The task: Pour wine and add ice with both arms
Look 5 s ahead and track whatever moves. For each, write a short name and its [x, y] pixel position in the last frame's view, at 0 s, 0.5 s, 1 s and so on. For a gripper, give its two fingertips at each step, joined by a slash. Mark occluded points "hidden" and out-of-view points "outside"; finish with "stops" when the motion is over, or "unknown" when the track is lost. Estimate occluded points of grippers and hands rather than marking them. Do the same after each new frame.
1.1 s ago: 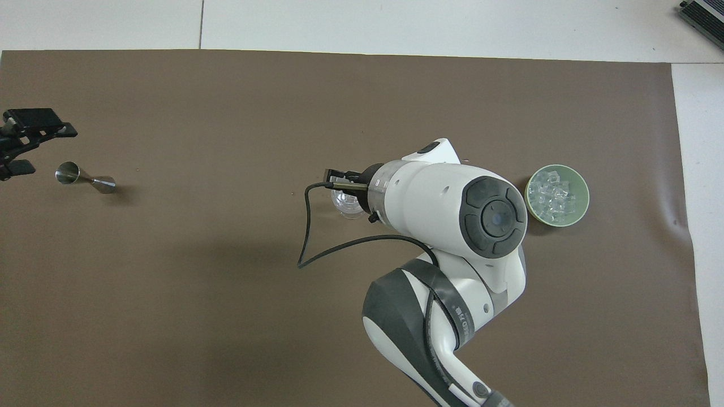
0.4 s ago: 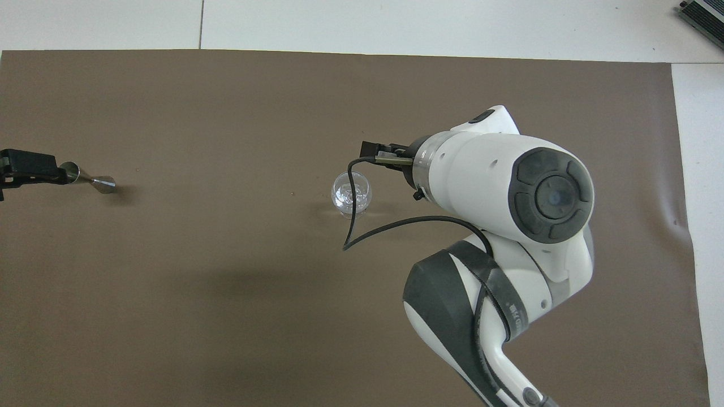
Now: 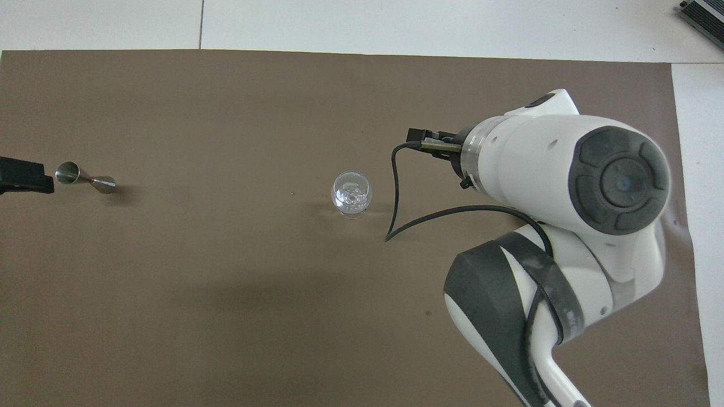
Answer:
robot's left gripper: [45, 185]/outside [42, 185]/outside [43, 185]/outside [46, 187]/outside [57, 188]/outside [54, 189]/outside [67, 196]/[0, 200] [76, 189]/[9, 190] [73, 184]/[6, 186] stops
robot's right gripper: [471, 152]/[418, 140] [556, 145]/[498, 132] [651, 157]/[588, 146] [703, 185]/[639, 176] [713, 187]/[647, 178] [706, 201]/[641, 192] [698, 198]/[635, 190] stops

